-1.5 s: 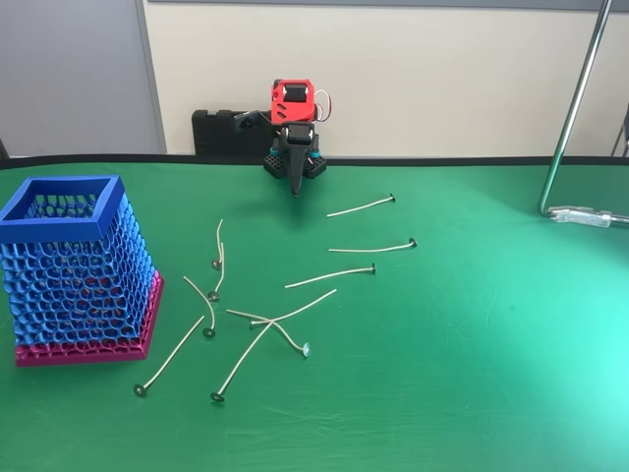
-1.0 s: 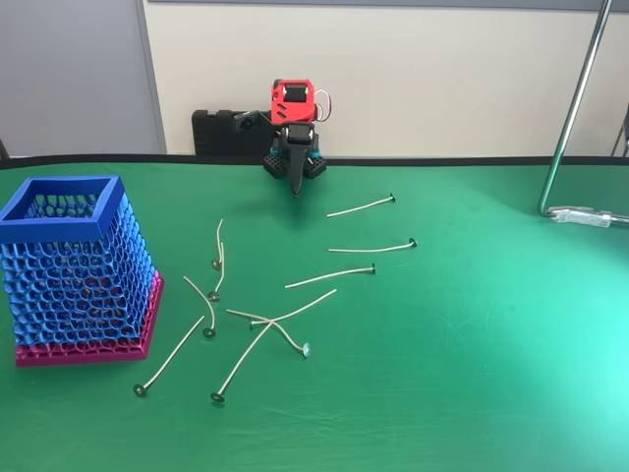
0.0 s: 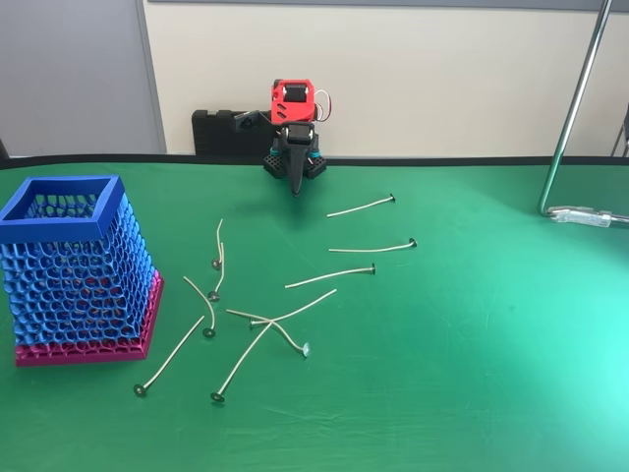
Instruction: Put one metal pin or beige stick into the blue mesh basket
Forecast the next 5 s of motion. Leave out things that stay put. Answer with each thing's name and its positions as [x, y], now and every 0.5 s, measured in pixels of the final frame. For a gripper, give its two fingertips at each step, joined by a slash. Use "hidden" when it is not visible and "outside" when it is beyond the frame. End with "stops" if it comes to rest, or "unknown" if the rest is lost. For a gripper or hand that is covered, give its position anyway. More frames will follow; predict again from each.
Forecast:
gripper: [296, 197]/[296, 197] [297, 196]/[297, 196] [302, 194]/[302, 194] [299, 178]/[299, 178] [271, 194]/[271, 194] [248, 218]/[248, 218] [225, 228]/[225, 228] [216, 234]/[216, 234] [215, 240]/[212, 240] [217, 249]/[213, 249] [216, 255]/[211, 256]

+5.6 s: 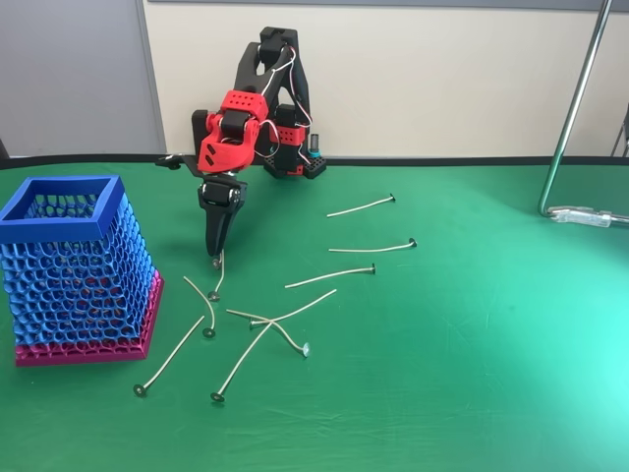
gripper: [216, 257]/[211, 259] [217, 259]/[212, 261] [216, 261]/[211, 263] [216, 262]/[211, 265] [216, 263]/[212, 266] [216, 262]/[216, 262] [217, 261]/[217, 261] [218, 258]/[218, 258] [218, 250]/[218, 250] [213, 226]/[213, 226] [204, 200]/[204, 200]

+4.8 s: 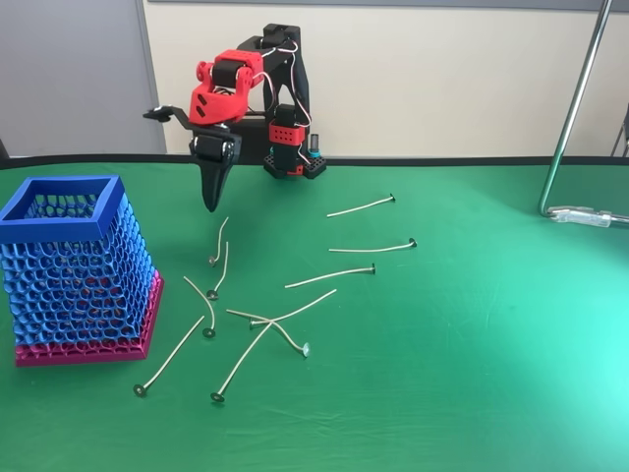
gripper: [211, 214]/[211, 214] [200, 195]/[200, 195] [216, 230]/[216, 230] [224, 251]/[215, 256] [221, 252]/[209, 256] [220, 254]/[209, 258] [216, 253]/[204, 258] [214, 255]/[202, 260] [217, 259]/[205, 264] stops

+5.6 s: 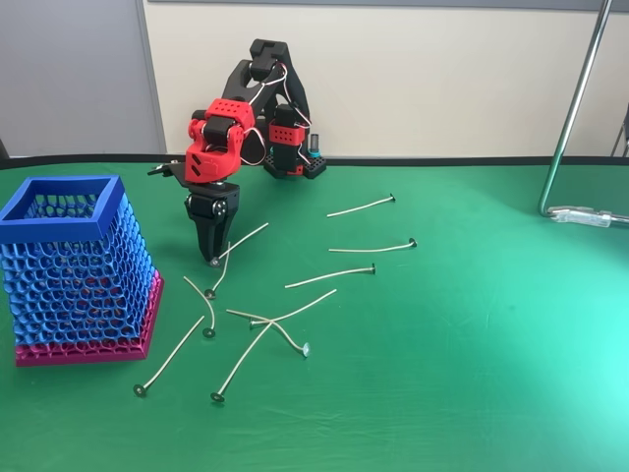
beige stick with metal base: [240, 243] [244, 243] [250, 250] [256, 258] [260, 265] stops
gripper: [215, 261]/[209, 264] [215, 260]/[211, 262] [215, 259]/[215, 259] [217, 257]/[217, 257] [217, 252]/[217, 252] [217, 252]/[210, 256] [216, 251]/[207, 256] [221, 256]/[214, 260] [223, 258]/[216, 263] [223, 260]/[216, 265] [221, 260]/[219, 261]

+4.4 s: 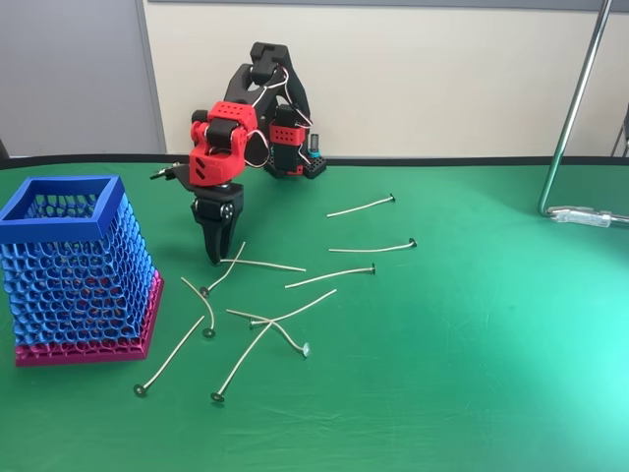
beige stick with metal base: [260, 265] [260, 265] [263, 247] [264, 211] [230, 157] [176, 113] [119, 103] [82, 105] [45, 104] [40, 118] [36, 115]
gripper: [223, 260]/[216, 265] [222, 261]/[216, 265] [220, 259]/[220, 259] [219, 227]/[219, 227] [180, 156]/[180, 156] [120, 100]/[120, 100] [62, 70]/[62, 70] [35, 78]/[35, 78] outside outside outside

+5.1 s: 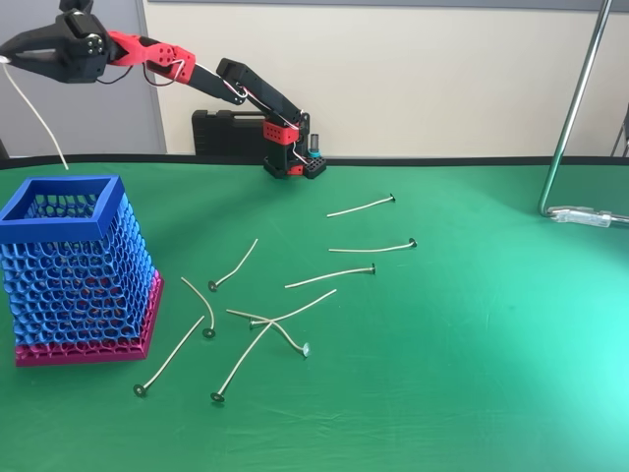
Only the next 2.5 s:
beige stick with metal base: [35, 113] [43, 130] [64, 181] [61, 220] [49, 222] hidden
gripper: outside outside [16, 123]/[16, 123] [30, 181]/[29, 178] [28, 181]/[23, 153] [32, 166]/[22, 137]

